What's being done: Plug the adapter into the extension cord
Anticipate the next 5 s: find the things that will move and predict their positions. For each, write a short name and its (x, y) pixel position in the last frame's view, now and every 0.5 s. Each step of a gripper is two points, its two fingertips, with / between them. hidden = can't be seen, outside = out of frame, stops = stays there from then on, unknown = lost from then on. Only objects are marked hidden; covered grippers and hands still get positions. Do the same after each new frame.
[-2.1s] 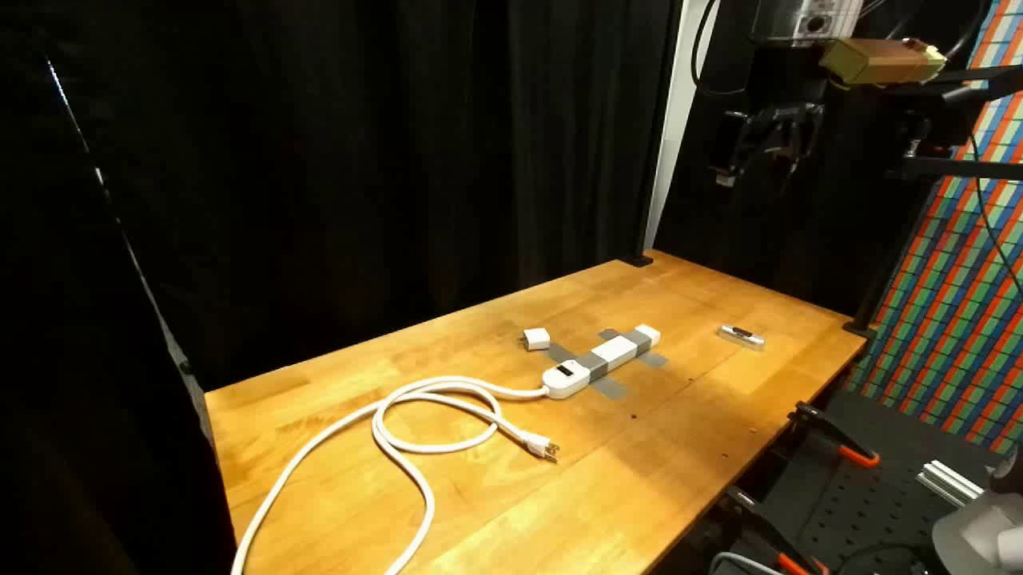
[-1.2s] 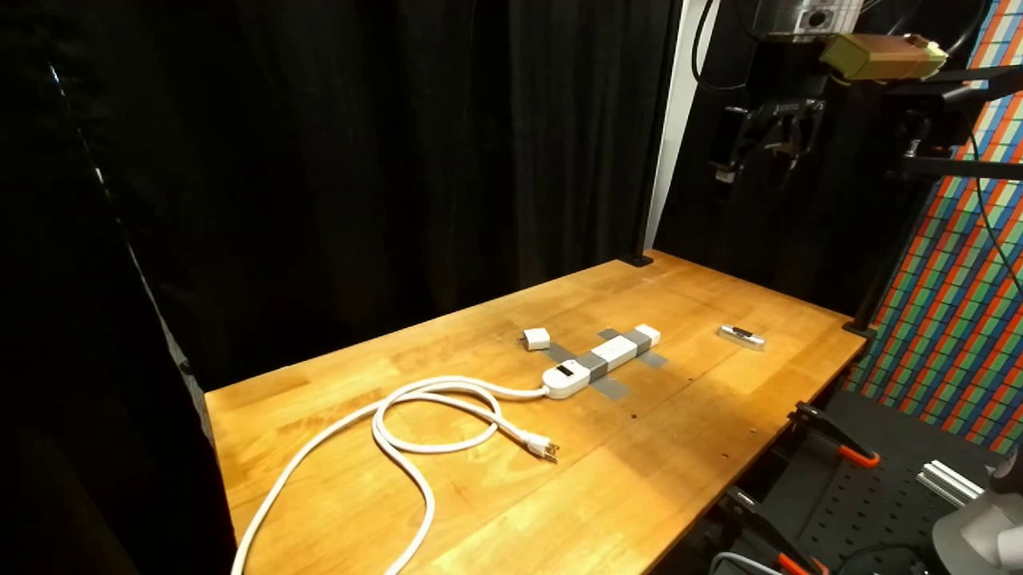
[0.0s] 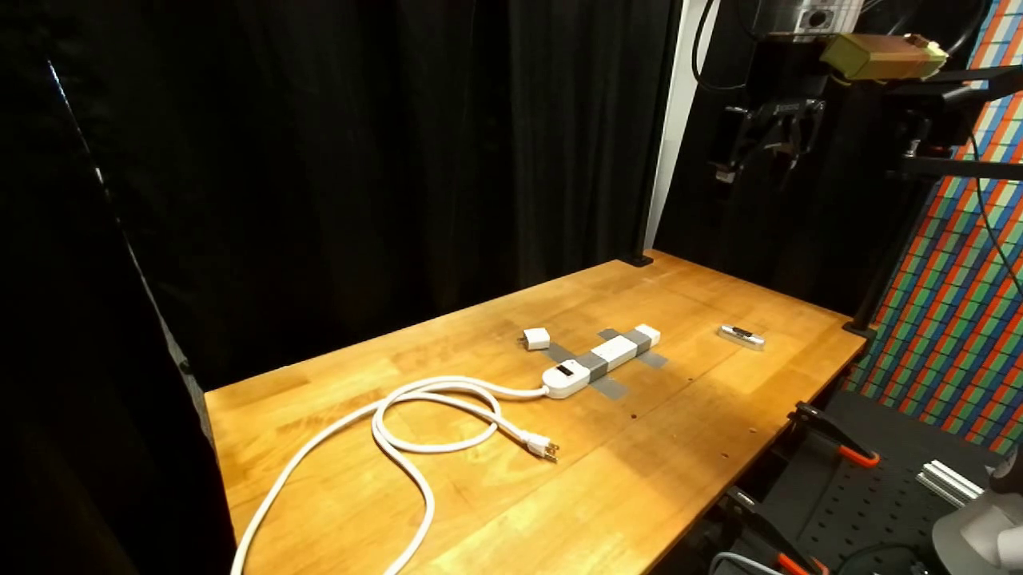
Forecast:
gripper: (771, 188)/(726, 200) (771, 188)/(726, 200) (771, 188)/(726, 200) (740, 206)/(699, 209) (637, 255)/(604, 247) (589, 302)/(557, 299) (579, 270)/(544, 263) (570, 208)/(534, 195) (571, 208)/(542, 205) (567, 209)/(558, 217) (549, 220)/(555, 231)

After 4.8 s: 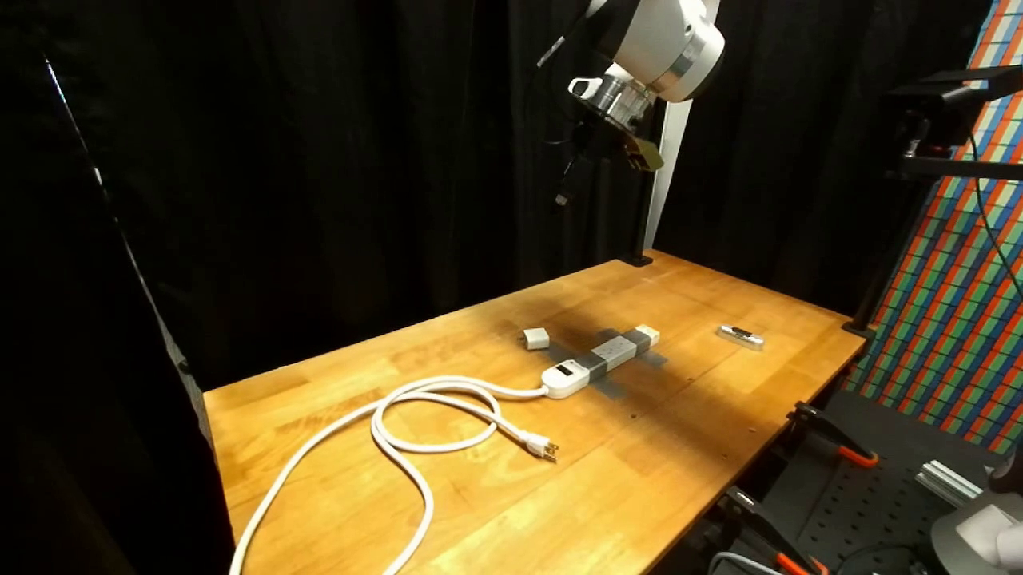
gripper: (552, 208)/(552, 217) (556, 255)/(573, 269) (557, 307)/(590, 321) (551, 304)/(580, 317) (548, 296)/(561, 309) (542, 304)/(551, 317) (542, 316)/(550, 330) (539, 323)/(545, 340) (535, 326)/(541, 344) (535, 336)/(540, 351) (535, 338)/(539, 348)

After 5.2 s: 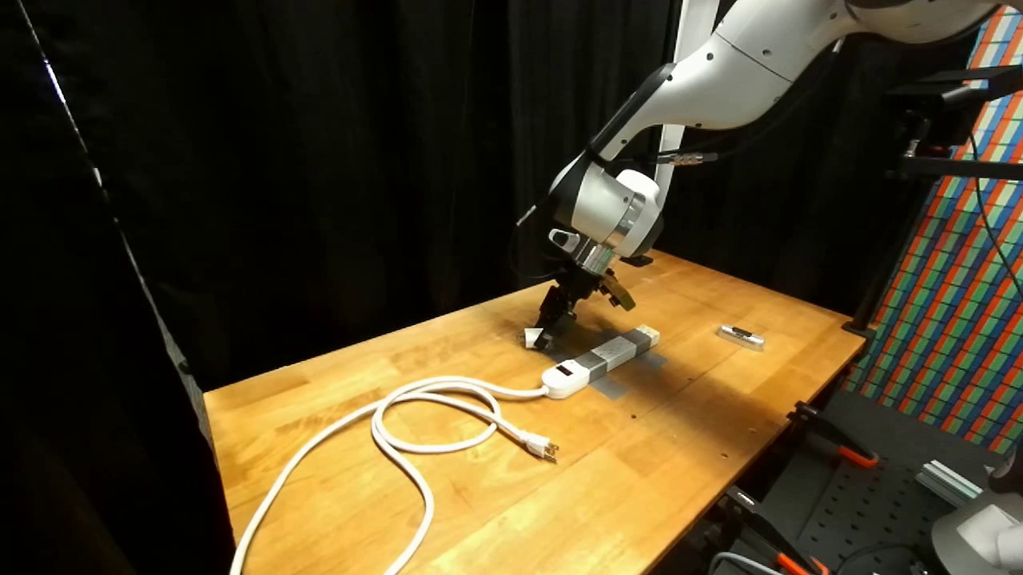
white power adapter: (535, 337) (556, 312) (573, 275) (590, 271) (601, 283) (610, 296) (619, 311) (622, 327) (625, 334) stops
gripper: (536, 337)/(539, 348) (558, 312)/(561, 322) (574, 269)/(581, 280) (588, 264)/(600, 275) (602, 280)/(617, 292) (609, 290)/(625, 303) (615, 300)/(630, 315) (619, 314)/(634, 330) (622, 317)/(637, 333) (625, 314)/(640, 329) (619, 319)/(633, 335)

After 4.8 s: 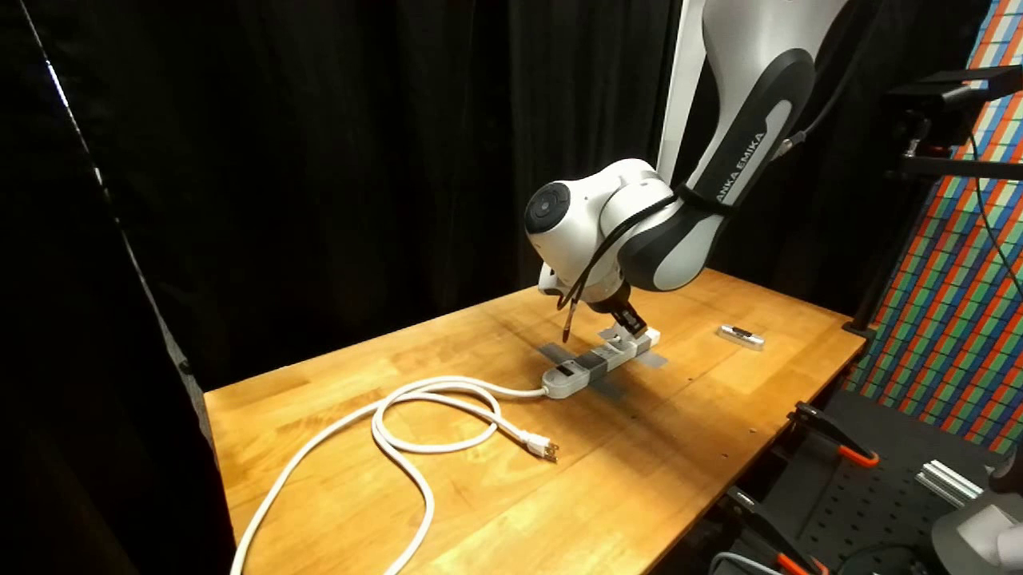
white power adapter: (623, 334) (620, 339) (620, 339) (620, 339) (620, 340) (620, 340) (620, 340) (620, 340) (620, 341) (615, 349) (612, 363)
gripper: (621, 316)/(635, 332) (618, 321)/(632, 336) (618, 321)/(633, 336) (620, 322)/(635, 337) (620, 322)/(635, 337) (618, 323)/(634, 338) (615, 323)/(633, 336) (612, 323)/(632, 334) (612, 323)/(632, 334) (612, 323)/(631, 335) (603, 343)/(624, 356)

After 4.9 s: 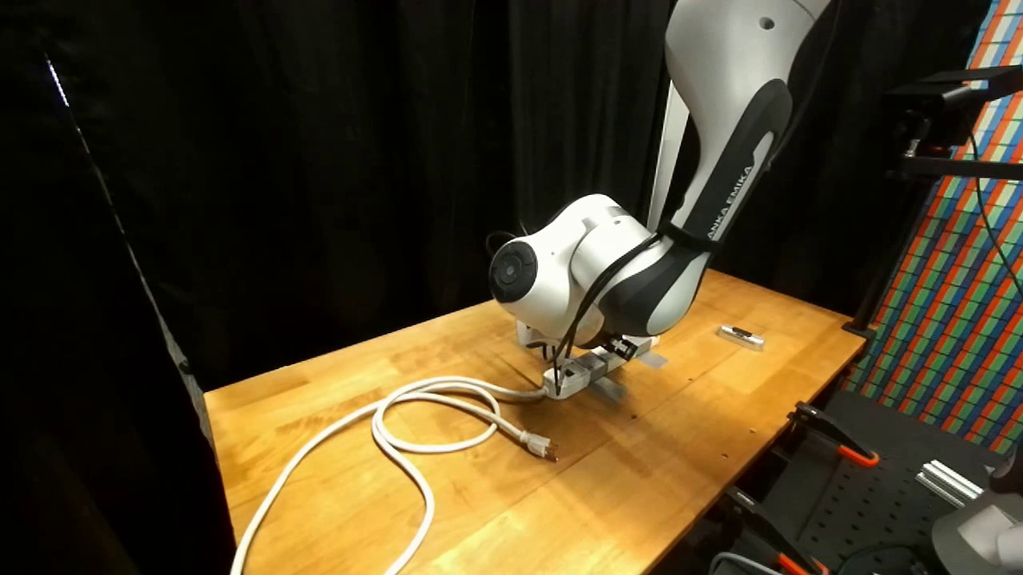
white power adapter: (611, 356) (611, 380) (598, 341) (589, 311) (590, 319) (612, 316) (618, 325) (617, 335) (604, 330) stops
gripper: (603, 337)/(623, 350) (609, 368)/(630, 382) (594, 325)/(607, 341) (576, 292)/(584, 306) (583, 311)/(596, 322) (604, 311)/(620, 321) (609, 320)/(628, 328) (608, 332)/(627, 340) (593, 326)/(613, 333) stops

